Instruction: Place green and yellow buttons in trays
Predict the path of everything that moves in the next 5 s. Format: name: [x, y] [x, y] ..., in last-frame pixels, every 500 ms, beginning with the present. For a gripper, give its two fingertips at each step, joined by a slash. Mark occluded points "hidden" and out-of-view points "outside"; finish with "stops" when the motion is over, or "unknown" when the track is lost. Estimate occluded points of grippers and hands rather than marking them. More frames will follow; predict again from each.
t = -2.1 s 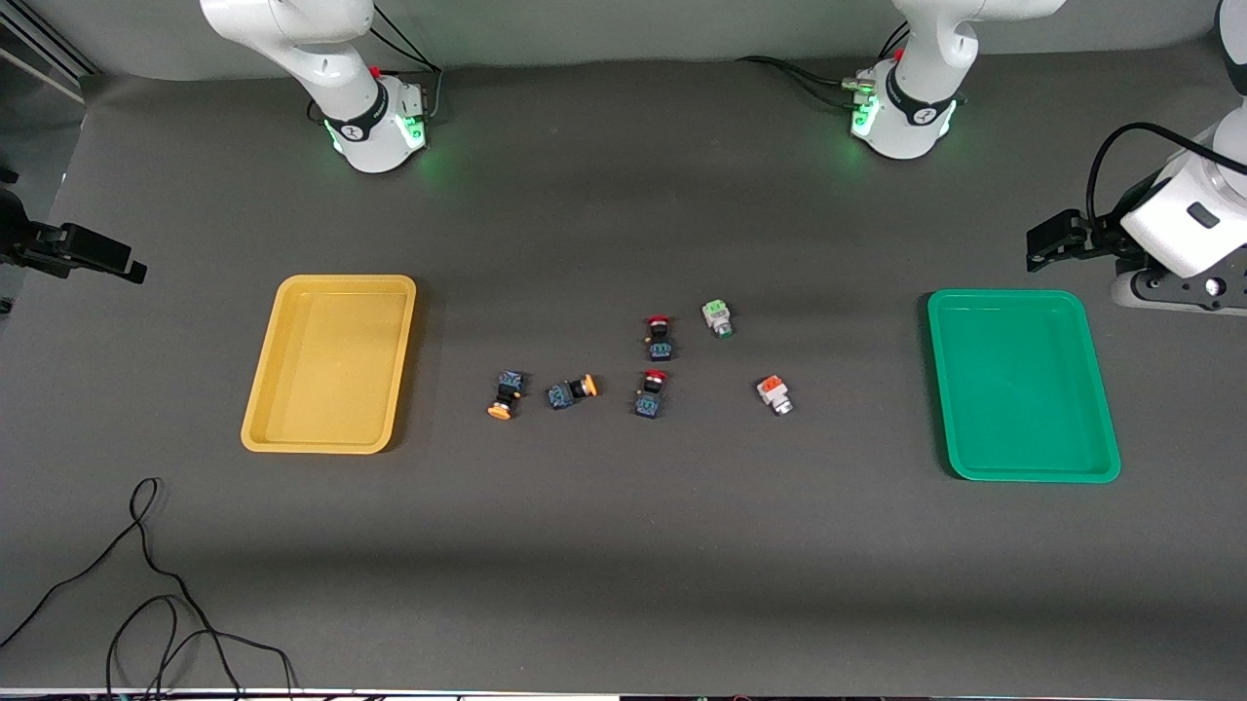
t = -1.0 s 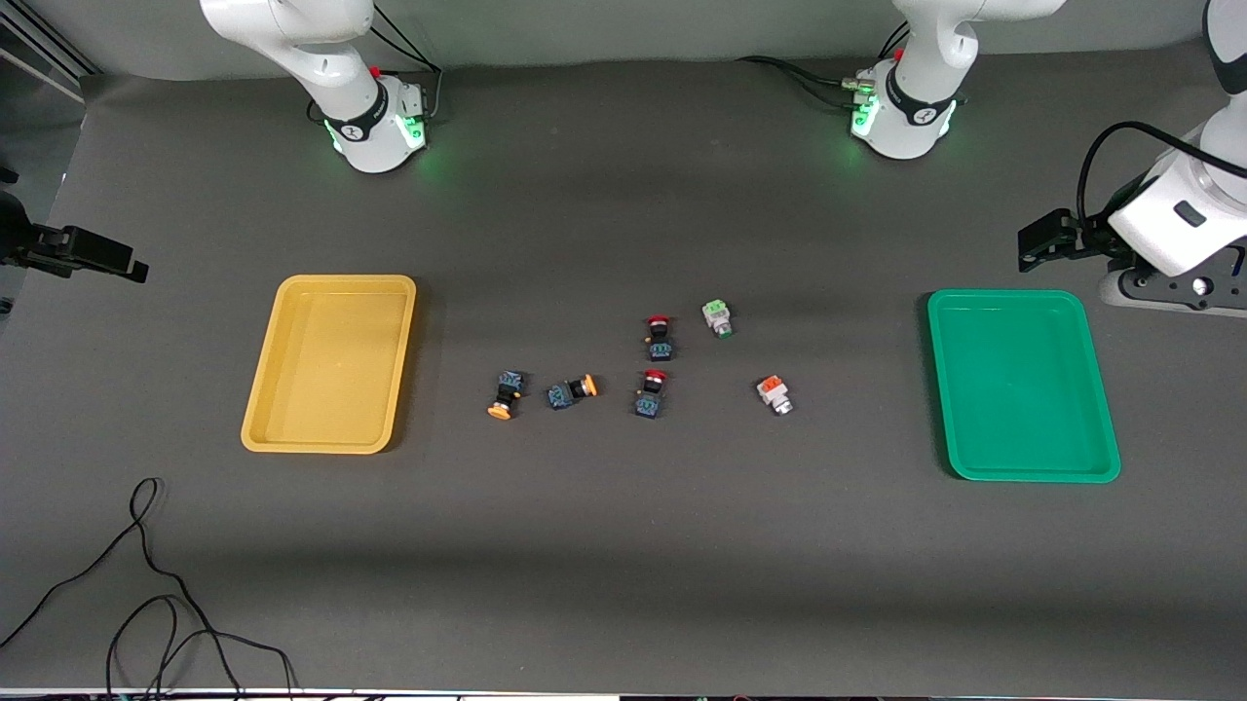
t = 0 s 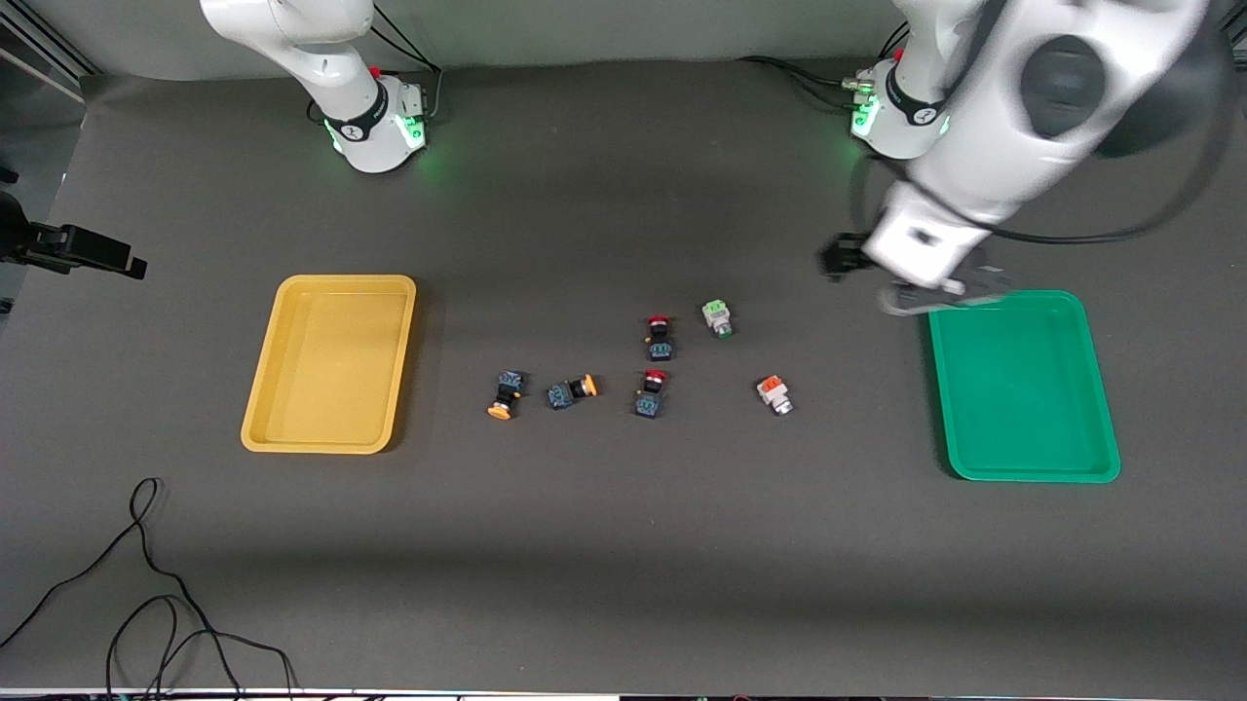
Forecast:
white button with green top: [717, 317] [717, 317] hidden hidden hidden hidden [861, 306] [1062, 327] [1016, 372] [983, 379] [982, 378]
black button with yellow cap: [507, 395] [507, 395] [507, 395] [507, 395] [507, 395] [507, 395] [507, 395] [505, 395] [498, 393] [436, 376] [337, 353]
robot's left gripper: [842, 275]/[911, 265] [708, 243]/[769, 222] [705, 315]/[758, 297] [700, 334]/[747, 318] [695, 321]/[729, 311] [723, 339]/[744, 331] [855, 307]/[883, 299] [1061, 316]/[1091, 312] [994, 371]/[1017, 370] [983, 379]/[1024, 379] [1065, 357]/[1138, 356]
robot's right gripper: [73, 266]/[142, 272] [126, 266]/[189, 272] [257, 288]/[322, 296] [344, 310]/[405, 322] [318, 309]/[382, 320] [397, 339]/[454, 353] [467, 365]/[516, 378] [473, 389]/[519, 402] [487, 397]/[512, 404] [442, 386]/[460, 390] [306, 355]/[326, 355]

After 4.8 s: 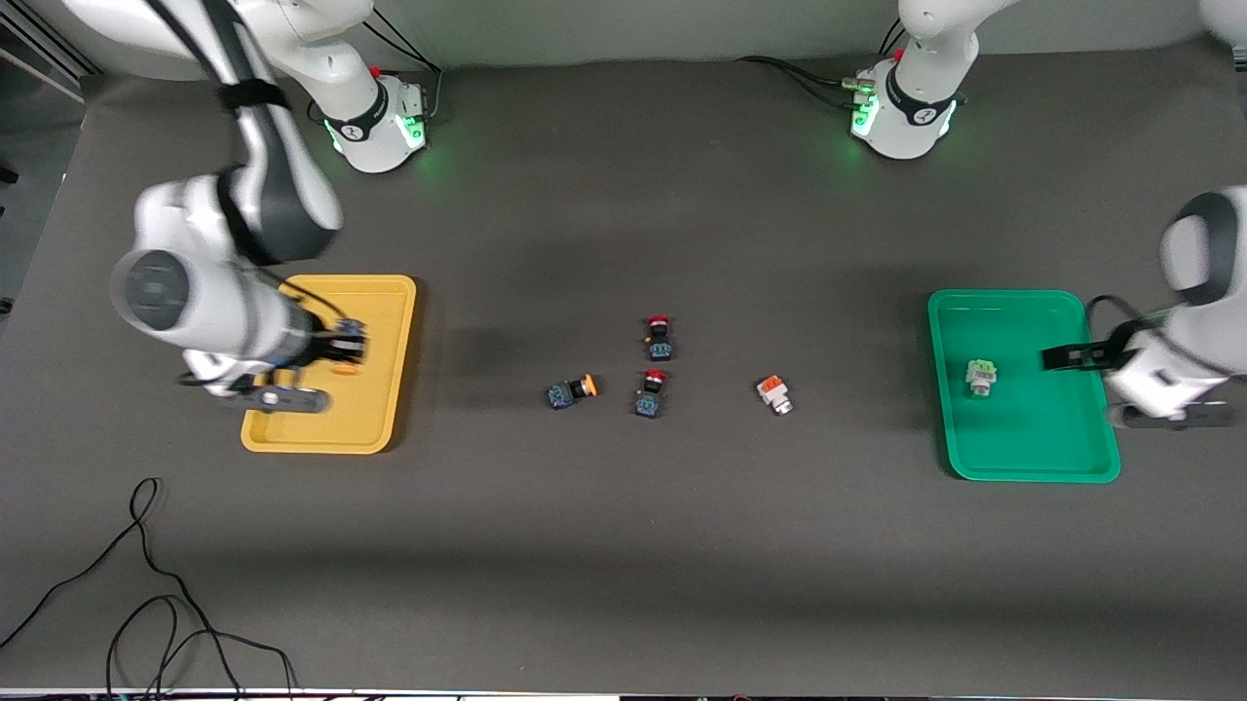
white button with orange top: [774, 393] [774, 393] [774, 393] [774, 393] [774, 395] [770, 401] [835, 396] [1034, 350] [1119, 351] [1074, 365] [1066, 367]
black button with yellow cap: [347, 349] [322, 360] [349, 364] [367, 366] [368, 366] [368, 366] [368, 366] [368, 366] [368, 366] hidden hidden
black button with yellow cap: [571, 391] [571, 391] [571, 391] [571, 391] [571, 391] [571, 391] [571, 391] [571, 391] [555, 385] [480, 356] [403, 355]
robot's left gripper: [1046, 364]/[1110, 361] [942, 372]/[1009, 374] [748, 365]/[806, 356] [775, 399]/[821, 369] [763, 415]/[802, 387] [769, 410]/[786, 398] [832, 410]/[853, 399] [1050, 354]/[1078, 352] [1097, 364]/[1123, 365] [1054, 371]/[1082, 372] [1109, 363]/[1173, 365]
robot's right gripper: [338, 357]/[358, 358] [316, 369]/[334, 368] [358, 373]/[375, 372] [336, 368]/[379, 366] [370, 348]/[420, 363] [489, 359]/[522, 399] [531, 373]/[563, 412] [546, 380]/[577, 416] [559, 396]/[572, 411] [489, 373]/[507, 387] [304, 342]/[328, 348]

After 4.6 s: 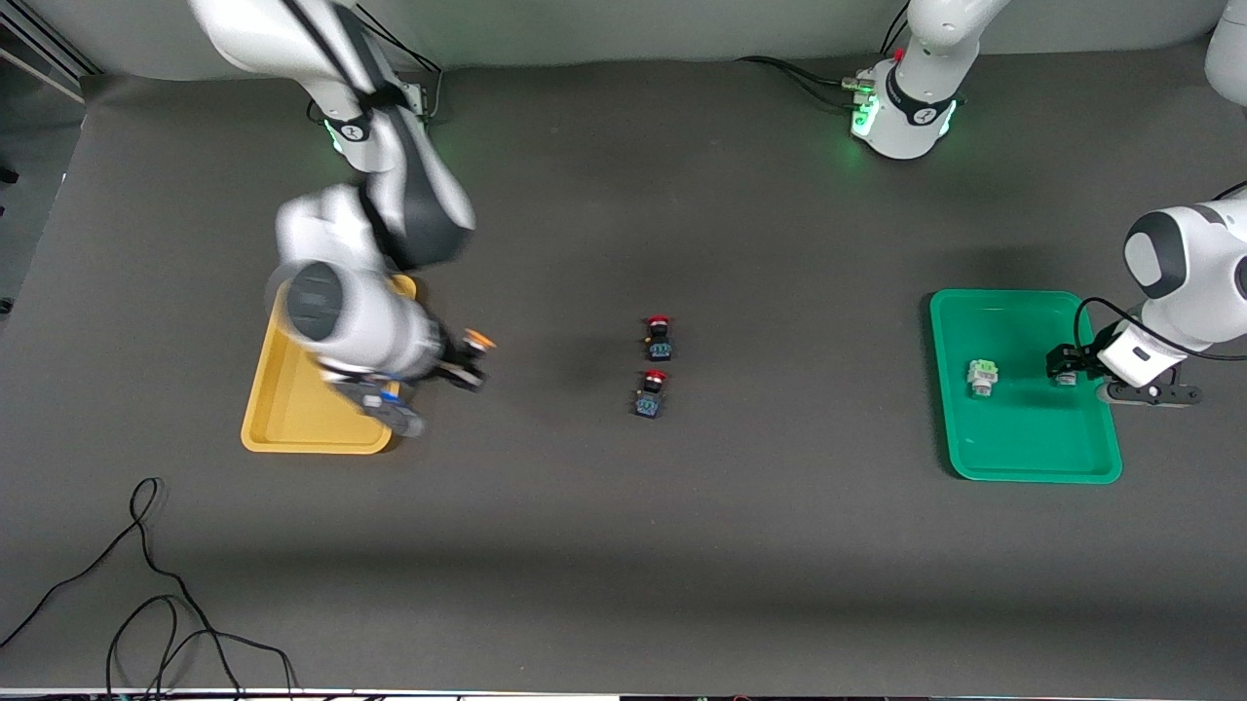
black button with yellow cap: [466, 350] [389, 356] [312, 361] [285, 370] [303, 377] [312, 380] stops
robot's left gripper: [1053, 372]/[1087, 373] [1134, 355]/[1203, 357] [1174, 292]/outside [1086, 258]/[1171, 263] [1040, 260]/[1125, 265] [1036, 263]/[1118, 269] stops
robot's right gripper: [457, 363]/[477, 377] [285, 345]/[309, 350] [258, 375]/[282, 376] [281, 386]/[303, 385] [297, 389]/[317, 388] [290, 390]/[333, 387] [248, 367]/[296, 364] [136, 291]/[197, 288] [76, 257]/[144, 254] [79, 258]/[149, 255] [84, 273]/[152, 270]

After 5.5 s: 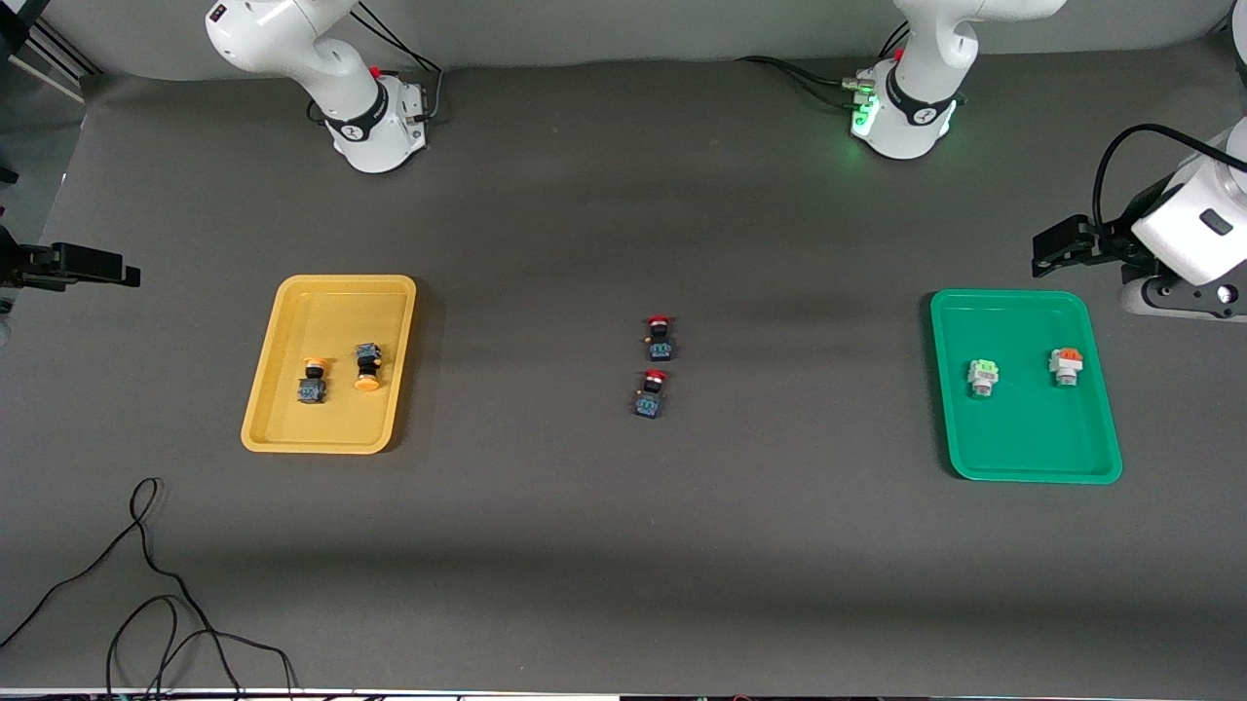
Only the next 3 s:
robot's right gripper: [67, 282]/[136, 278] [80, 277]/[150, 272] [100, 269]/[175, 265] [89, 267]/[164, 264] [58, 251]/[141, 248] [37, 239]/[117, 240] [42, 240]/[122, 240]

